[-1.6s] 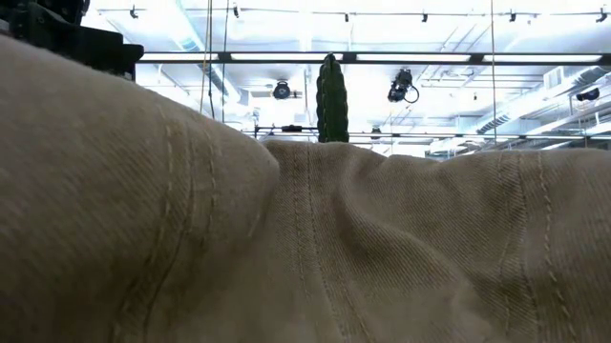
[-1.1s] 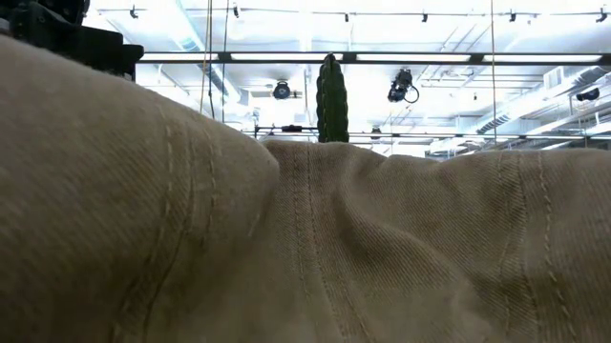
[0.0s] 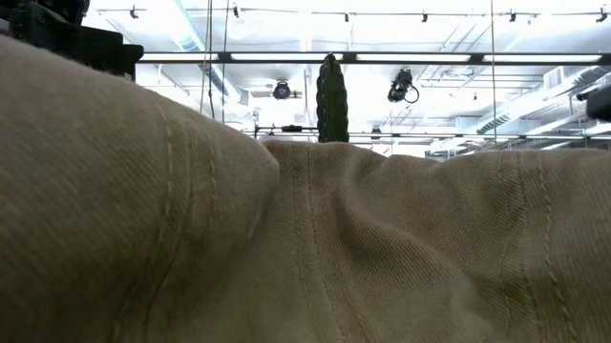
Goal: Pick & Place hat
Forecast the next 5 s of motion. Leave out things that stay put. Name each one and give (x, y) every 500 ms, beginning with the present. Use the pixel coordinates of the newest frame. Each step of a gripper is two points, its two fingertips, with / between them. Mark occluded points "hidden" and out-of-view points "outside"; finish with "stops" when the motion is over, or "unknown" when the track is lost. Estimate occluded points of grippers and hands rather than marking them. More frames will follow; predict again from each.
tan baseball cap: hidden hidden hidden hidden hidden hidden hidden (582, 157) (521, 138) (440, 123) (358, 110)
robot's right gripper: outside outside outside outside outside outside outside outside (582, 118)/(582, 118) (435, 118)/(435, 118) (353, 86)/(353, 86)

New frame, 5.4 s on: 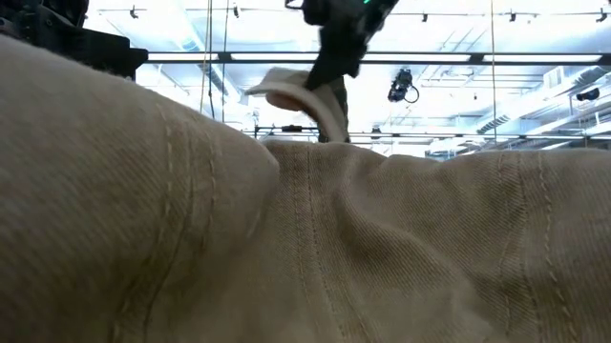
tan baseball cap: (299, 101) (253, 113) (246, 133) (242, 145) hidden hidden hidden hidden hidden hidden hidden
tan cloth hat: (291, 229) (291, 229) (291, 229) (291, 229) (291, 229) (291, 229) (291, 229) (291, 229) (291, 229) (288, 233) (276, 212)
robot's right gripper: (307, 89)/(307, 89) (261, 101)/(261, 101) (245, 123)/(245, 123) (247, 149)/(247, 149) (245, 161)/(246, 161) (240, 154)/(245, 157) (261, 99)/(269, 110) (301, 15)/(295, 45) outside (309, 164)/(289, 164) (296, 194)/(294, 194)

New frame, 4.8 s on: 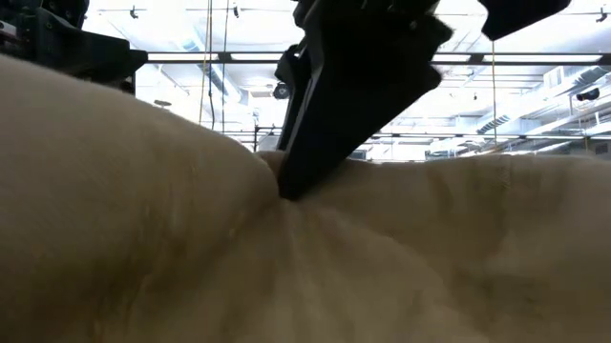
tan cloth hat: (286, 236) (261, 176) (236, 115) (223, 87) (227, 117) (229, 157) (228, 187) (224, 194) stops
robot's left gripper: (144, 58)/(128, 49) (144, 58)/(128, 49) (144, 58)/(128, 49) (144, 58)/(128, 49) (145, 47)/(128, 38) (145, 40)/(129, 31) (145, 39)/(129, 30) (145, 39)/(129, 30) (145, 39)/(129, 30) (145, 42)/(128, 33) (145, 49)/(128, 40)
robot's right gripper: (294, 196)/(284, 193) (302, 154)/(301, 154) (264, 66)/(264, 66) (248, 82)/(248, 82) (243, 101)/(243, 101) (246, 151)/(246, 151) (243, 195)/(243, 195) (239, 192)/(242, 190) (244, 152)/(251, 154) (246, 138)/(255, 142) (270, 19)/(274, 32)

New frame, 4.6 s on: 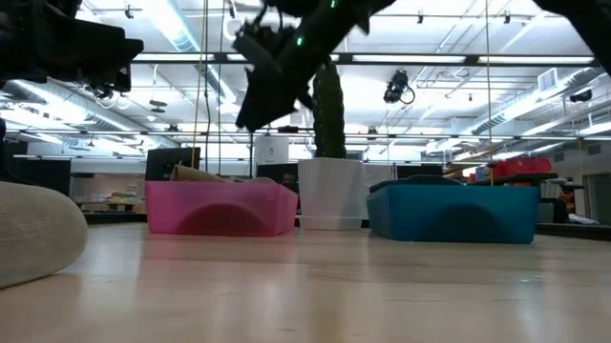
robot's left gripper: (145, 45)/(128, 35) (144, 50)/(128, 41) (146, 54)/(130, 46) (146, 55)/(131, 45) outside outside outside outside outside outside outside
robot's right gripper: (242, 125)/(252, 129) (299, 6)/(300, 21) (410, 11)/(402, 22) (448, 3)/(438, 14) outside/(469, 10) (493, 3)/(480, 14) (482, 53)/(473, 59) (484, 112)/(476, 114) stops

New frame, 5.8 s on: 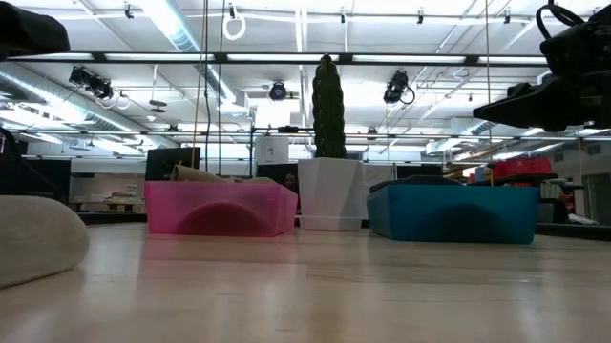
tan cloth hat: (20, 239) (23, 140) (101, 72) (206, 44) (216, 118) (220, 171) (224, 179) (220, 177) (220, 175) (226, 178) (231, 180)
robot's left gripper: outside outside (158, 72)/(158, 72) (236, 33)/(236, 33) (242, 106)/(242, 106) (241, 156)/(241, 156) (239, 198)/(239, 198) (244, 183)/(241, 186) (234, 149)/(231, 152) (183, 164)/(183, 164) (191, 207)/(191, 207)

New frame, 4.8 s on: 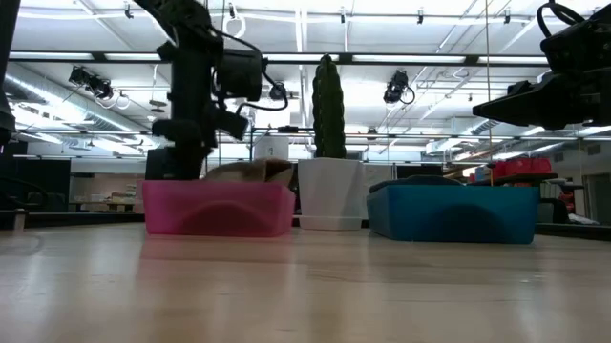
robot's left gripper: (190, 189)/(190, 189) (185, 195)/(185, 195) (249, 147)/(249, 147) (276, 168)/(276, 168) (261, 191)/(261, 191) (261, 192)/(261, 192) (238, 156)/(238, 156) (234, 209)/(234, 209) (244, 179)/(244, 179) (261, 155)/(262, 154) (298, 100)/(298, 99)

